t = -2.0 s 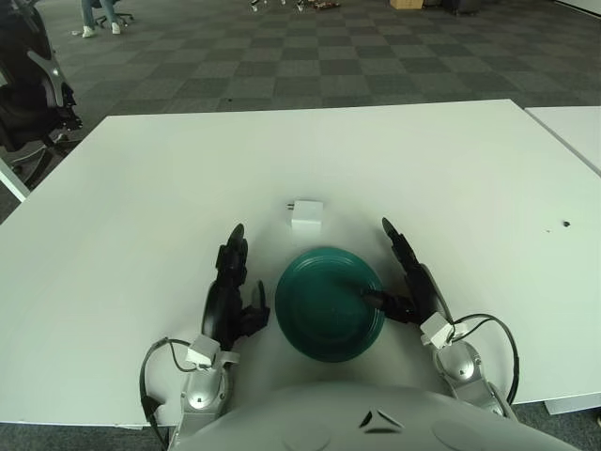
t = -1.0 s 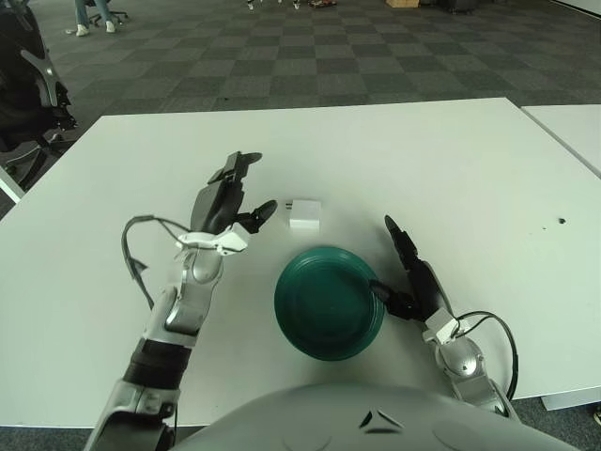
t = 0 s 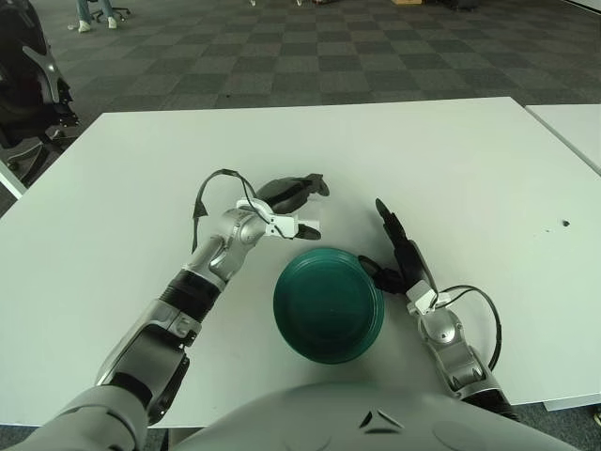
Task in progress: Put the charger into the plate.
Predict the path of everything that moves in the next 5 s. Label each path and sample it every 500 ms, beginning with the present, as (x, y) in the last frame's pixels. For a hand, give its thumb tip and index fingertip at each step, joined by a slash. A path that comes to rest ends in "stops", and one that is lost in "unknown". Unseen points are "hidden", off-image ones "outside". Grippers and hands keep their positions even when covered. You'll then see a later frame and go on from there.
left robot hand: (320, 236)/(328, 195) (328, 244)/(340, 206) (325, 243)/(336, 207) (322, 236)/(331, 201) (319, 227)/(323, 194) (312, 222)/(314, 189) (294, 219)/(296, 187) (275, 214)/(280, 190) (263, 211)/(273, 192) (260, 211)/(276, 195) (271, 212)/(280, 195)
right robot hand: (359, 256)/(377, 198) (357, 250)/(375, 195) (355, 248)/(372, 193) (354, 246)/(372, 192) (355, 243)/(373, 191) (356, 242)/(374, 191) (357, 241)/(373, 192) stops

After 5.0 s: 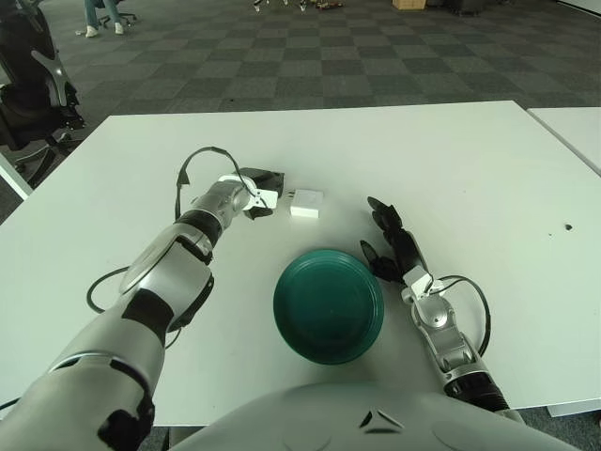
left robot hand: (271, 212)/(280, 195) (281, 221)/(284, 183) (284, 222)/(283, 181) (285, 222)/(284, 181) (292, 222)/(291, 180) (298, 222)/(298, 179) (300, 223)/(302, 174) (298, 221)/(301, 169) (298, 221)/(301, 168) (306, 224)/(312, 173) (312, 227)/(318, 182)

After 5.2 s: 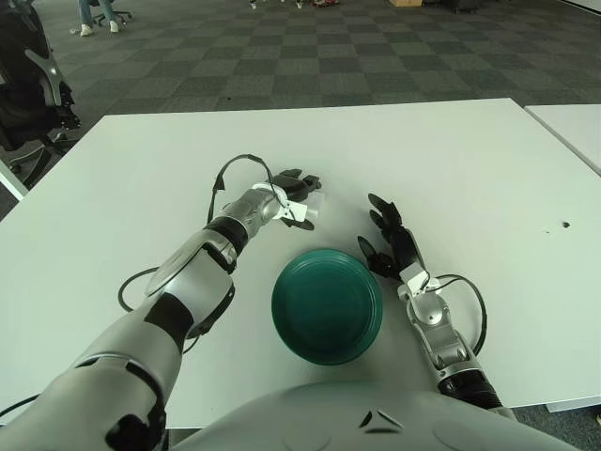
white charger: (308, 204) (307, 203) (305, 201) (297, 199) (287, 195) (302, 179) (318, 213) (316, 267) (313, 297) (314, 321) (315, 325)
left robot hand: (314, 228)/(320, 185) (312, 225)/(320, 187) (306, 220)/(318, 188) (296, 216)/(311, 188) (283, 211)/(300, 185) (292, 197)/(319, 167) (304, 231)/(342, 203) (296, 279)/(345, 261) (293, 304)/(345, 294) (295, 324)/(345, 320) (297, 328)/(347, 325)
right robot hand: (358, 237)/(368, 195) (358, 237)/(367, 195) (357, 237)/(366, 195) (358, 236)/(366, 196) (361, 234)/(366, 196) (362, 231)/(365, 195) (362, 230)/(365, 196) (365, 227)/(367, 195) (367, 224)/(369, 195) stops

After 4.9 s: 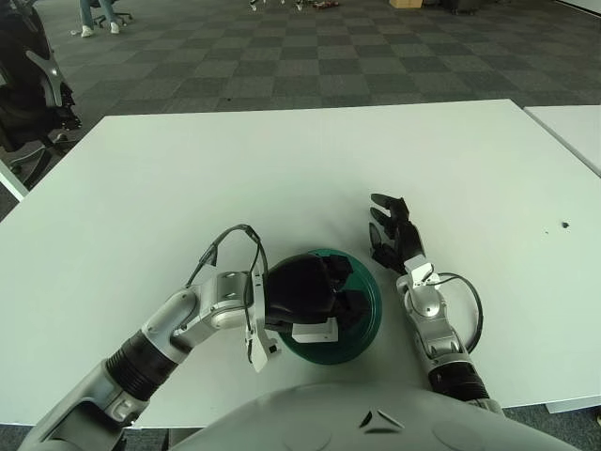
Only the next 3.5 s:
white charger: (315, 325) (320, 324) (329, 323) (337, 321) stops
left robot hand: (296, 328)/(346, 325) (301, 339)/(352, 313) (307, 355)/(359, 296) (313, 371)/(367, 279) (291, 317)/(301, 228) (254, 273)/(243, 216) (248, 272)/(230, 220) (245, 272)/(228, 219)
right robot hand: (371, 223)/(371, 195) (370, 225)/(368, 195) (370, 227)/(365, 195) (369, 230)/(361, 195) (362, 231)/(360, 199) (366, 238)/(364, 205) (380, 254)/(380, 216) (398, 253)/(399, 213)

